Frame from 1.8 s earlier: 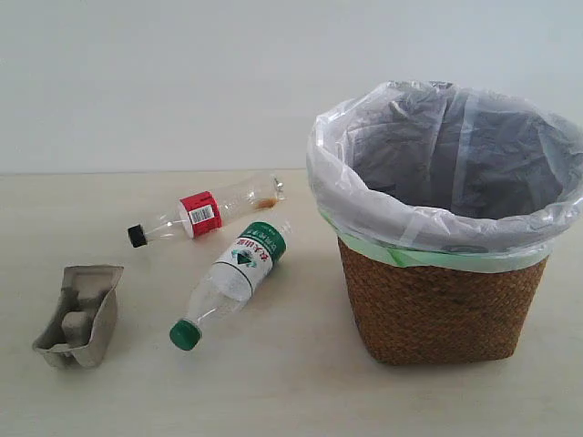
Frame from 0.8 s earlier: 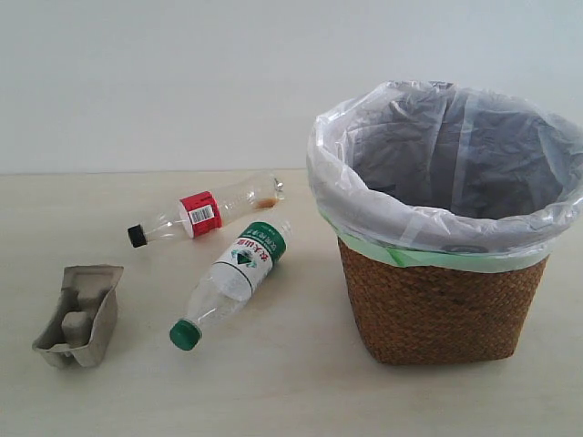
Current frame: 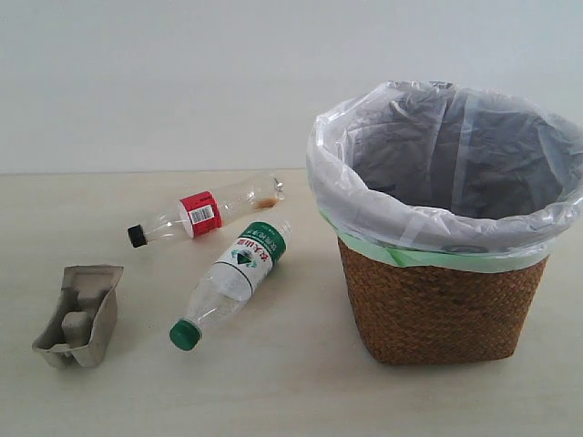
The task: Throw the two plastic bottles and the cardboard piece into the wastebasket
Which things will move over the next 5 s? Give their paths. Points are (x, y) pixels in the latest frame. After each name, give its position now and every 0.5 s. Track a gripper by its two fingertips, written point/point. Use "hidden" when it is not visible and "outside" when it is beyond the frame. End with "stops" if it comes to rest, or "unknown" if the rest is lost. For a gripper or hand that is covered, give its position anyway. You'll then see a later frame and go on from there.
cardboard egg carton piece: (80, 315) (80, 315) (80, 315) (80, 315) (80, 315) (81, 313) hidden hidden (342, 29) hidden hidden
black robot gripper: outside (56, 252)/(62, 236) (94, 285)/(82, 269) (129, 316)/(100, 302) (123, 318)/(86, 308) (115, 329)/(75, 319) (58, 156)/(43, 147) (135, 36)/(109, 41) outside outside (280, 136)/(239, 126)

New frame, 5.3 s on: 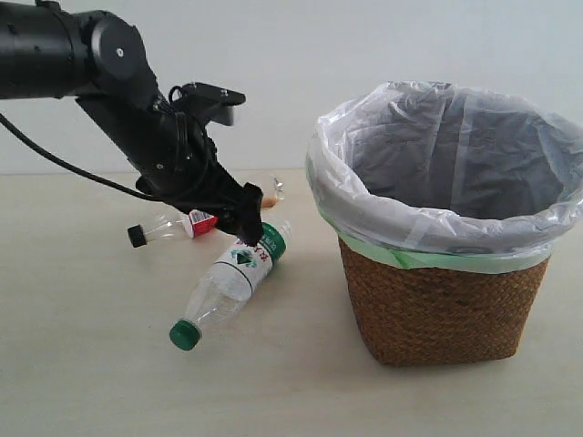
green-capped plastic bottle: (234, 280) (234, 280) (229, 285) (224, 291) (145, 146) (183, 70) (300, 40) (370, 23) hidden hidden hidden
black robot gripper: (254, 244)/(228, 229) (278, 280)/(235, 259) (266, 293)/(228, 272) (254, 306)/(221, 285) (183, 160)/(151, 143) outside outside outside outside (231, 208)/(209, 198) (240, 237)/(215, 216)

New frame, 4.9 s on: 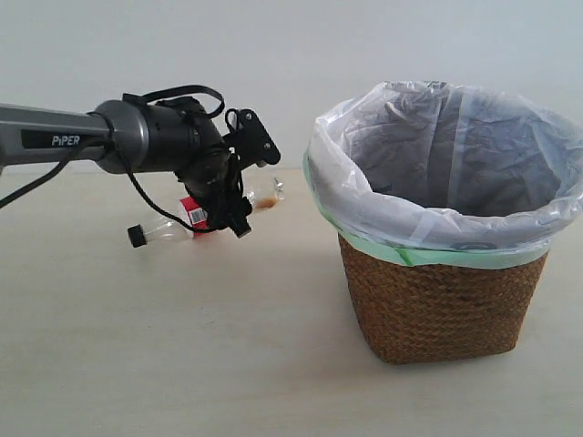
red-labelled plastic bottle: (210, 210) (210, 210) (165, 176) (120, 142) (178, 119) (305, 103) (412, 105) (437, 174) (463, 244) stops
black robot gripper: (242, 236)/(215, 217) (233, 239)/(215, 211) (194, 199)/(172, 170) (154, 158)/(130, 129) outside outside outside outside outside outside outside

